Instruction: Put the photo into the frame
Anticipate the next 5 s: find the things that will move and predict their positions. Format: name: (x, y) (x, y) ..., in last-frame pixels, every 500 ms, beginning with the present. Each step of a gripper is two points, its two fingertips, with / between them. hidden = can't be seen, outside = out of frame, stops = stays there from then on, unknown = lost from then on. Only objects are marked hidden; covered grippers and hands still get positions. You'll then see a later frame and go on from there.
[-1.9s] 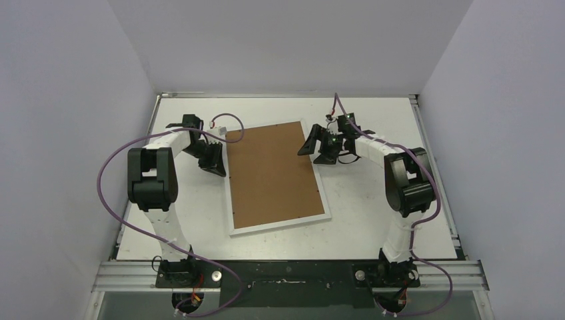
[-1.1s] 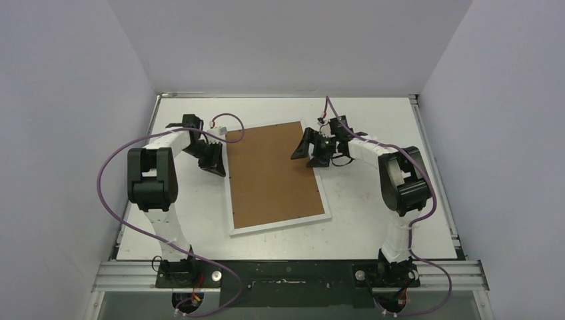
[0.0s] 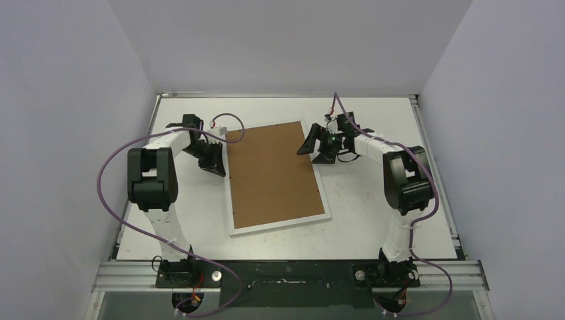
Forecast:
robot's right gripper: (298, 153)/(313, 161) (297, 153)/(311, 161) (294, 156)/(308, 163) (290, 153)/(304, 160) (299, 150)/(313, 158) (294, 152)/(307, 160) (292, 117)/(305, 125) (292, 124)/(305, 132) (292, 125)/(304, 133) (292, 127)/(305, 135) (289, 129)/(302, 137)

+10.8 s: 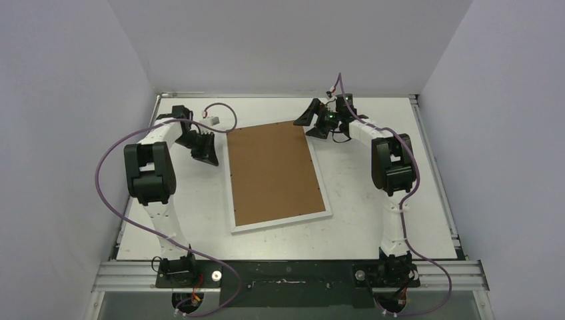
white picture frame with photo: (274, 171) (274, 171) (274, 171) (275, 171) (276, 171) (276, 170) (271, 164) (269, 163) (269, 163) (268, 160) (267, 157)
robot's left gripper: (218, 164)/(219, 164) (225, 168)/(225, 168) (218, 152)/(223, 151) (224, 172)/(230, 171) (230, 181)/(237, 181) (230, 184)/(235, 184) (222, 138)/(223, 139) (220, 169)/(228, 171) (216, 169)/(227, 171) (222, 172)/(229, 173) (222, 166)/(225, 167)
robot's right gripper: (295, 124)/(306, 133) (289, 125)/(300, 134) (307, 120)/(324, 128) (310, 158)/(331, 163) (307, 161)/(326, 165) (304, 161)/(321, 167) (307, 156)/(325, 164) stops

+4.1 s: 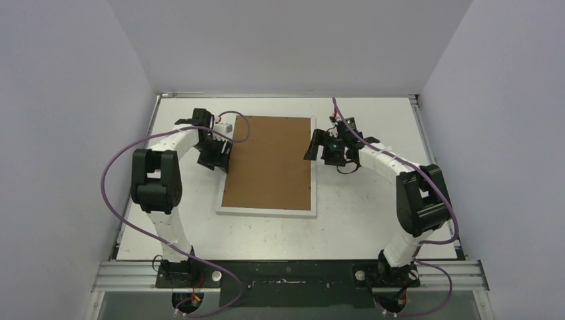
robot's left gripper: (215, 169)/(228, 171) (224, 172)/(228, 172) (220, 157)/(223, 158) (219, 157)/(223, 157) (220, 156)/(223, 157) (221, 150)/(222, 150) (221, 163)/(229, 163) (220, 167)/(229, 168) (224, 167)/(226, 167) (224, 167)/(226, 167) (222, 162)/(225, 162)
robot's right gripper: (305, 158)/(325, 162) (306, 158)/(325, 163) (304, 159)/(326, 162) (272, 196)/(291, 176) (261, 230)/(268, 206) (256, 222)/(262, 202) (263, 222)/(275, 201) (265, 224)/(277, 202) (264, 225)/(276, 204) (256, 226)/(264, 204) (248, 222)/(256, 201)

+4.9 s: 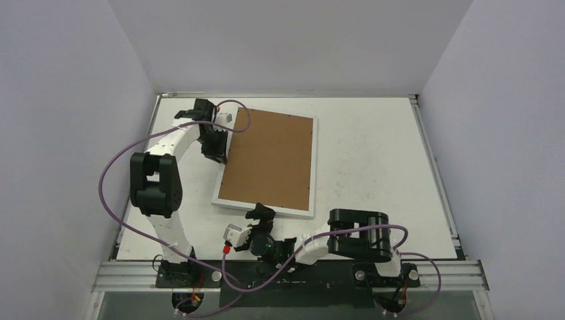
white picture frame with photo: (269, 159) (268, 159) (268, 158) (268, 153) (263, 148) (239, 143) (255, 141) (303, 160) (312, 170) (309, 170) (301, 171)
robot's left gripper: (223, 162)/(225, 162) (222, 163)/(225, 164) (222, 160)/(224, 160) (202, 128)/(214, 128) (175, 122)/(185, 120) (161, 127)/(171, 124) (154, 132)/(163, 128) (168, 136)/(176, 132) (187, 150)/(195, 147) (215, 167)/(224, 166) (210, 164)/(220, 164)
robot's right gripper: (249, 223)/(257, 202) (245, 211)/(256, 193) (248, 203)/(251, 197) (252, 194)/(254, 190) (234, 174)/(236, 168) (208, 129)/(212, 121) (237, 88)/(245, 82) (315, 80)/(317, 80) (345, 123)/(349, 122) (375, 141)/(393, 153) (350, 157)/(366, 170)

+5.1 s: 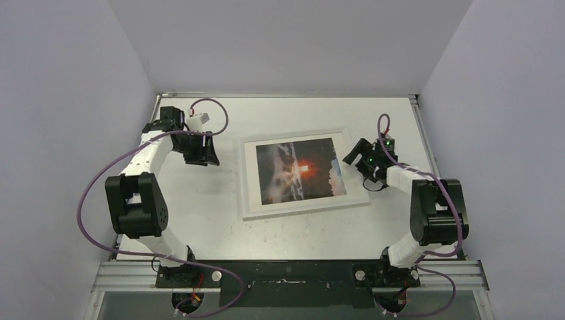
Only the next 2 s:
white picture frame with photo: (300, 171) (281, 171) stops
robot's left gripper: (209, 164)/(219, 163) (206, 163)/(219, 163) (198, 167)/(219, 170) (193, 166)/(216, 169) (192, 164)/(216, 165)
robot's right gripper: (344, 160)/(361, 172) (352, 148)/(373, 158) (380, 161)/(402, 171) (377, 168)/(401, 176) (373, 161)/(397, 168)

